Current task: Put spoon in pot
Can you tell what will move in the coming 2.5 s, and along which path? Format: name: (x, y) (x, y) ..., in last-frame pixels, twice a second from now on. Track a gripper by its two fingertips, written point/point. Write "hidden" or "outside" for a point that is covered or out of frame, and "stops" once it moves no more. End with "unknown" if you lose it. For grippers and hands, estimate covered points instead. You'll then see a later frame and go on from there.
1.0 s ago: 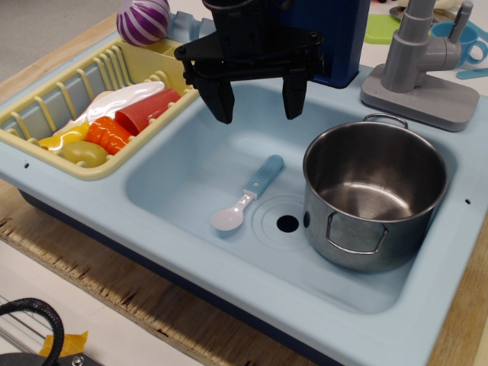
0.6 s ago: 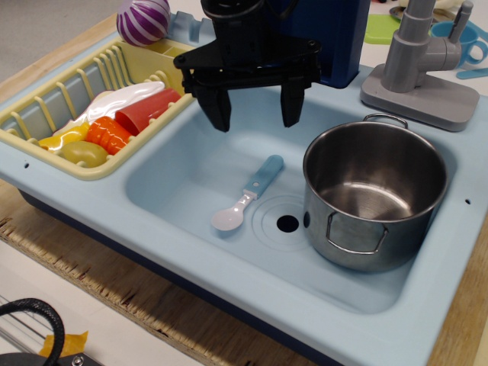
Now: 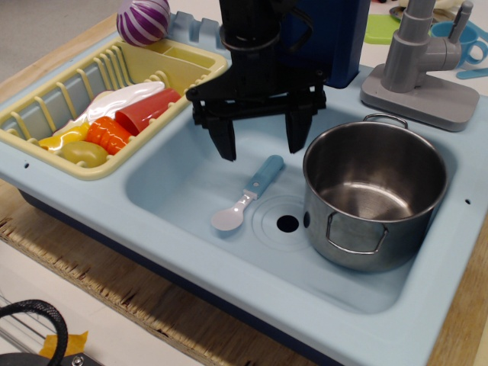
white spoon with blue handle: (247, 194) (247, 194) (247, 196) (250, 199) (268, 204) (244, 188)
black robot gripper: (231, 160)/(294, 153) (234, 181)/(293, 174) (241, 178)/(287, 172) (247, 175)/(280, 172) (252, 175)/(274, 172) (230, 158)/(255, 156)

